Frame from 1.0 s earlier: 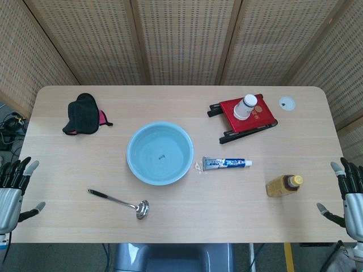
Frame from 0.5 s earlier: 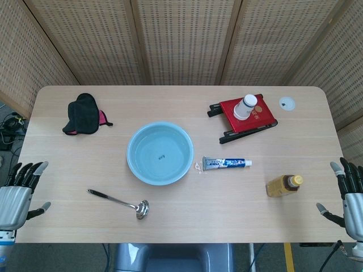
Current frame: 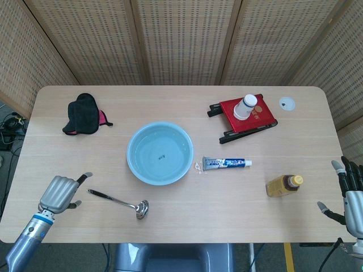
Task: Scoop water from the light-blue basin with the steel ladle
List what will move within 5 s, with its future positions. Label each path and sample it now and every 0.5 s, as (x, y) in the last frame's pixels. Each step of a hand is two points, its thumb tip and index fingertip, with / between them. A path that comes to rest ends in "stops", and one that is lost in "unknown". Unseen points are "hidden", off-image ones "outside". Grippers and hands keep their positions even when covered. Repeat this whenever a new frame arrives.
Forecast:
steel ladle with black handle: (120, 203) (120, 203) (120, 203) (120, 203) (121, 205) (120, 204) (121, 198) (127, 191) (135, 162) (144, 151) (149, 151)
left robot hand: (81, 202)/(92, 174) (94, 199)/(103, 184) (100, 199)/(106, 189) (103, 199)/(109, 190) (106, 198)/(111, 190) (104, 195)/(108, 188) (104, 189)/(107, 183) (108, 180)/(112, 174) (115, 153)/(119, 146) (124, 143)/(128, 137) (131, 144)/(135, 138)
right robot hand: (318, 202)/(332, 161) (317, 202)/(330, 161) (316, 202)/(330, 160) (317, 202)/(330, 160) (317, 202)/(331, 160) (318, 201)/(332, 160) (317, 201)/(332, 160) (317, 201)/(332, 160) (319, 200)/(335, 159) (324, 198)/(340, 156) (325, 197)/(342, 155)

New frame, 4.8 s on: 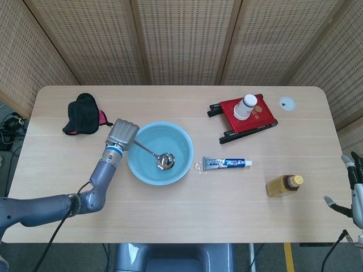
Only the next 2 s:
steel ladle with black handle: (148, 151) (151, 152) (154, 151) (155, 146) (155, 142)
left robot hand: (130, 143)/(134, 138) (133, 144)/(138, 139) (137, 143)/(142, 138) (135, 137)/(141, 132) (134, 133)/(140, 127)

